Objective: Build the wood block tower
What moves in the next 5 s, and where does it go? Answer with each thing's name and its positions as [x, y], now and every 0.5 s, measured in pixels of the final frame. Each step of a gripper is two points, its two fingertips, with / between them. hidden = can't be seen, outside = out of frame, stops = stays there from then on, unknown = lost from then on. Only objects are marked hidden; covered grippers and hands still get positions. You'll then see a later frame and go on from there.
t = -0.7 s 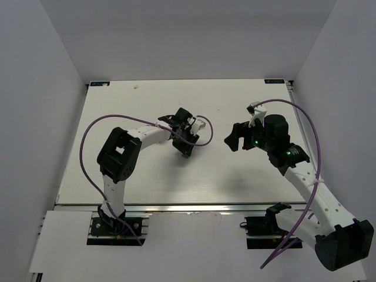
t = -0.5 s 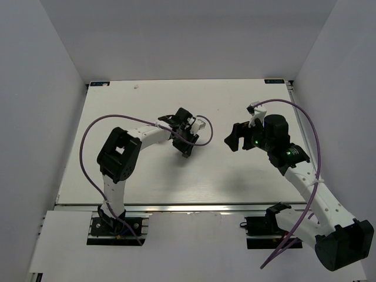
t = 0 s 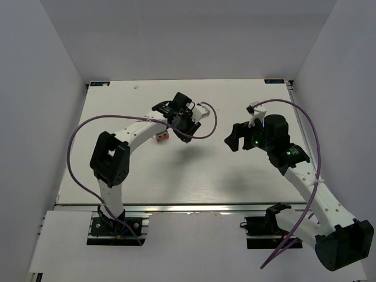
robot's left gripper: [186, 136]/[190, 140] [172, 109]/[176, 114] [157, 117]/[160, 123] [157, 116]/[160, 122] [157, 117]/[159, 124] [157, 119]/[159, 125] stops

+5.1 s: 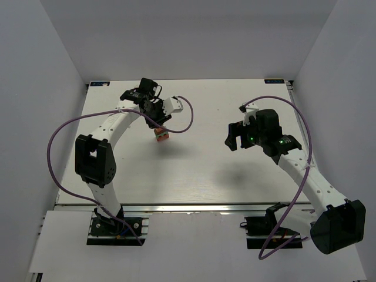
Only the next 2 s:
robot's left gripper: [158, 121]/[160, 127] [157, 117]/[161, 128] [158, 107]/[165, 121] [132, 75]/[153, 73] [78, 133]/[91, 118]
robot's right gripper: [226, 142]/[242, 136] [226, 142]/[242, 136] [225, 142]/[242, 136] [236, 133]/[255, 133] [246, 126]/[265, 129]

